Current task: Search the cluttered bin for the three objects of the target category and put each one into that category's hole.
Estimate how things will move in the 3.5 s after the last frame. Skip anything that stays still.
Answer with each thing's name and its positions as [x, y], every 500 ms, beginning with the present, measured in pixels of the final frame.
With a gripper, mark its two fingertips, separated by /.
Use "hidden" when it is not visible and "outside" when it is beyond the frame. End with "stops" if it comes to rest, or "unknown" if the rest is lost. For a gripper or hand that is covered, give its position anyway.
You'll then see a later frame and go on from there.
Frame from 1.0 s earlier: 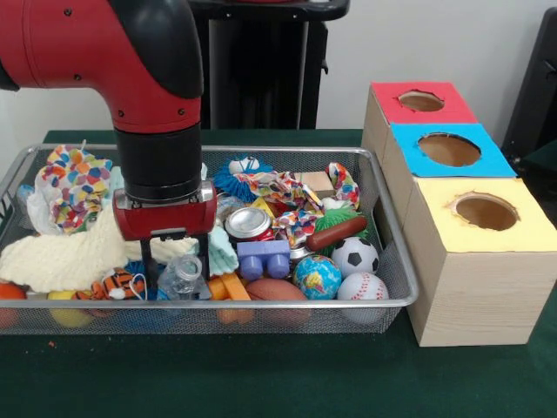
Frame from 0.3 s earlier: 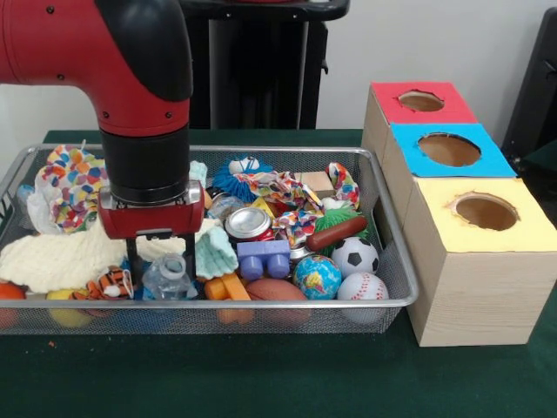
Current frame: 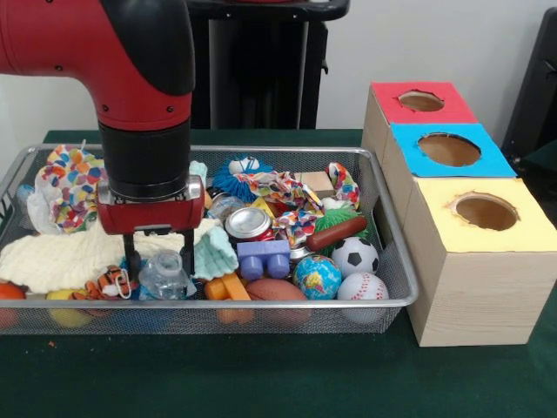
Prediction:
crushed clear plastic bottle: [166, 277] [141, 276] [135, 262] [187, 224] [254, 254] stops
orange tiger plush toy: [105, 286] [96, 286] [91, 282] [103, 283] stops
gripper: [175, 277]/[138, 281] [144, 272]/[119, 274] [139, 255]/[114, 257] [199, 165]/[178, 168] [276, 131]/[239, 138] [185, 214]/[145, 218] [107, 252]/[65, 254] [146, 253]/[106, 256]

